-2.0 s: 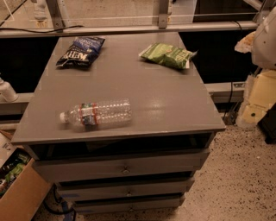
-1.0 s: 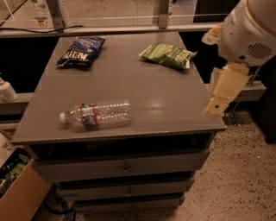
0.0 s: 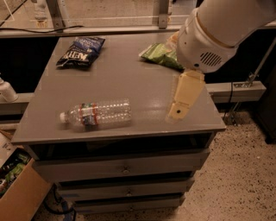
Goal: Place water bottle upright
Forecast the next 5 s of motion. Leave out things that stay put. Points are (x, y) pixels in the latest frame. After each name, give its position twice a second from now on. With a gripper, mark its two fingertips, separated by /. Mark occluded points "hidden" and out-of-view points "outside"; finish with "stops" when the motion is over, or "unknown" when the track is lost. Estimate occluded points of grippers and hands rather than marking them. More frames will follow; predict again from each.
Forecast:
clear plastic water bottle: (97, 114) (97, 114) (97, 114) (97, 114) (97, 114) (97, 114) (97, 114) (99, 115) (100, 117) (100, 103) (97, 85)
robot gripper: (172, 120)/(166, 45) (146, 132)/(142, 66) (119, 143)/(119, 84) (104, 147)/(104, 90) (94, 148)/(94, 92) (87, 146)/(88, 91) (87, 141)/(88, 94) (89, 136)/(89, 102) (91, 131)/(90, 110) (90, 116)/(89, 93) (85, 97)/(86, 72)

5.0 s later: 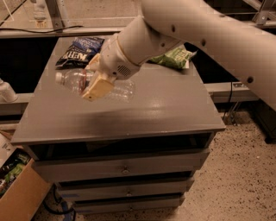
clear plastic water bottle: (97, 85) (100, 76) (103, 67) (110, 69) (112, 72) (114, 77) (116, 82) (115, 83) (116, 82) (118, 81) (126, 79)
robot gripper: (85, 97)/(86, 72) (89, 87)/(91, 61) (92, 76)/(96, 50) (96, 75)/(100, 52) (100, 78)/(104, 57) (102, 82)/(106, 61) (103, 87)/(108, 67) (103, 88)/(108, 68) (103, 87)/(108, 67) (106, 86)/(111, 66) (114, 81)/(121, 63)

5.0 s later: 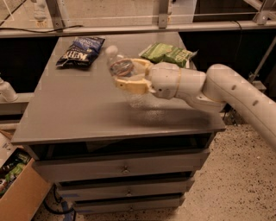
clear plastic water bottle: (126, 79) (140, 66) (144, 65) (142, 71) (141, 76) (145, 80) (150, 83) stops
robot gripper: (114, 81)/(121, 63) (128, 68)/(139, 50) (132, 67)/(144, 50) (130, 73)/(142, 56) (129, 79)/(141, 62) (134, 82)/(147, 65) (140, 86)/(153, 68) (140, 87)/(154, 68) (138, 89)/(159, 68) (147, 112)/(170, 71) (162, 114)/(187, 62)

